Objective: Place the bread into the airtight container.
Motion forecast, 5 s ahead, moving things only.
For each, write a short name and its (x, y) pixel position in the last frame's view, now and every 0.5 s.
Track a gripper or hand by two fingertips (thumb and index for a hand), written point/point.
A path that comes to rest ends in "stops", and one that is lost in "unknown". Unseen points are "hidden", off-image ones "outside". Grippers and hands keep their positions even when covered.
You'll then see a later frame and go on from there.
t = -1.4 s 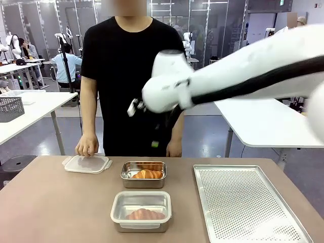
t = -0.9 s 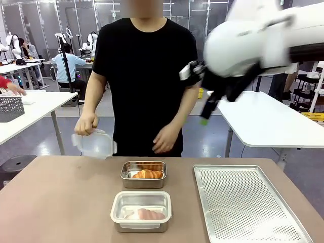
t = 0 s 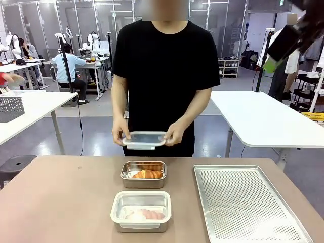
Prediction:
clear plastic lid with white rim: (145, 139) (144, 163) (144, 169) stops
human hand on the left: (129, 138)/(123, 145) (125, 161)/(117, 168) (126, 168)/(120, 178) (126, 169)/(120, 179) (132, 165)/(125, 174) (139, 165)/(131, 175) (146, 169)/(137, 182) (140, 168)/(130, 181) (128, 163)/(117, 175) (126, 157)/(117, 167) (121, 150)/(120, 154)
human hand on the right: (165, 138)/(167, 144) (165, 163)/(172, 166) (165, 169)/(173, 172) (164, 169)/(173, 174) (164, 170)/(172, 177) (157, 171)/(165, 180) (146, 172)/(155, 182) (150, 169)/(159, 180) (164, 163)/(171, 175) (173, 156)/(181, 170) (187, 148)/(187, 151)
robot's right gripper: (299, 51)/(269, 68) outside/(300, 43) stops

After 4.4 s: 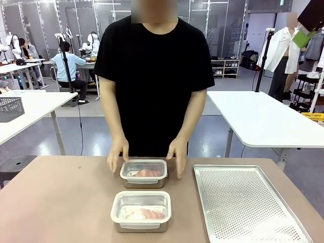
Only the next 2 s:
human hand on the left: (126, 161)/(114, 173) (124, 148)/(123, 153) (111, 156)/(107, 161) (119, 156)/(115, 161) (124, 155)/(120, 161)
human hand on the right: (168, 158)/(179, 176) (188, 149)/(187, 152) (186, 144)/(185, 147) (190, 148)/(190, 152) (192, 150)/(192, 155)

